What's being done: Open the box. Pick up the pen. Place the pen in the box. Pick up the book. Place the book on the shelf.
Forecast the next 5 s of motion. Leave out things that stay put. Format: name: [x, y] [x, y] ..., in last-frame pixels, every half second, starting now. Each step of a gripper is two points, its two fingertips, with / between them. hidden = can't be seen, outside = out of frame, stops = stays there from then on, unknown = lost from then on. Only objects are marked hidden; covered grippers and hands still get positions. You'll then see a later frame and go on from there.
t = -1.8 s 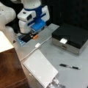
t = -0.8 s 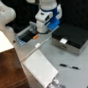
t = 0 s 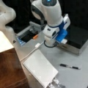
robot gripper: [57, 45]/[64, 34] [60, 50]/[67, 37] [62, 49]/[68, 35] [63, 48]/[68, 34] [63, 47]/[67, 34] [63, 47]/[68, 34] [64, 47]/[68, 34] [64, 48]/[68, 35] [65, 48]/[69, 35] [66, 45]/[68, 38] [68, 42]/[68, 40]

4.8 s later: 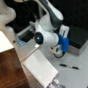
black and grey box with hinged lid: [71, 38] [71, 38] [71, 38] [71, 38] [71, 37] [72, 35] [73, 34] [73, 32] [74, 31] stops
robot gripper: [68, 42]/[68, 40] [68, 42]/[68, 40] [68, 36]/[68, 35] [69, 31]/[69, 29] [72, 23]/[72, 21] [74, 18]/[75, 17] [77, 14]/[77, 13] [79, 10]/[79, 9] [80, 8]/[81, 6] [79, 11]/[82, 4] [77, 13]/[82, 2]

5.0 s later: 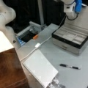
robot gripper: [77, 13]/[82, 2] [74, 13]/[79, 2] [68, 18]/[74, 8] [62, 25]/[69, 15] [58, 32]/[65, 22] [58, 39]/[62, 29] [60, 46]/[62, 35] [66, 54]/[65, 43] [70, 59]/[68, 49] [71, 62]/[68, 51] [71, 66]/[68, 56]

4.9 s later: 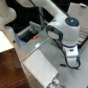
black pen: [70, 67] [70, 67] [70, 67] [70, 67] [70, 67] [70, 67] [69, 66] [68, 60] [66, 53] [65, 46] [66, 39]
robot gripper: [71, 65]/[68, 55] [71, 70]/[69, 60] [71, 71]/[69, 61] [71, 71]/[69, 62] [71, 71]/[69, 63] [70, 68]/[70, 65] [70, 66]/[69, 65] [68, 61]/[68, 60] [66, 54]/[66, 53] [65, 47]/[65, 45] [66, 40]/[67, 38]

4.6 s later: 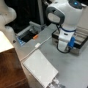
black pen: [65, 44] [66, 38] [68, 31] [69, 30] [69, 31] [69, 32] [69, 33] [70, 33] stops
robot gripper: [64, 45]/[65, 44] [66, 38]/[67, 37] [68, 32]/[69, 30] [68, 31]/[69, 30] [68, 32]/[69, 31] [68, 33]/[69, 31] [67, 34]/[70, 30] [66, 35]/[71, 29] [65, 35]/[71, 27] [60, 37]/[67, 28] [55, 41]/[61, 33]

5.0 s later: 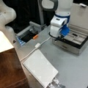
robot gripper: [55, 41]/[61, 33] [51, 45]/[55, 36] [46, 48]/[49, 39] [43, 52]/[45, 43] [43, 53]/[42, 47] [42, 54]/[41, 50] [42, 54]/[41, 52] [42, 54]/[41, 53] [41, 55]/[41, 54] [41, 56]/[41, 55] [41, 55]/[41, 54]

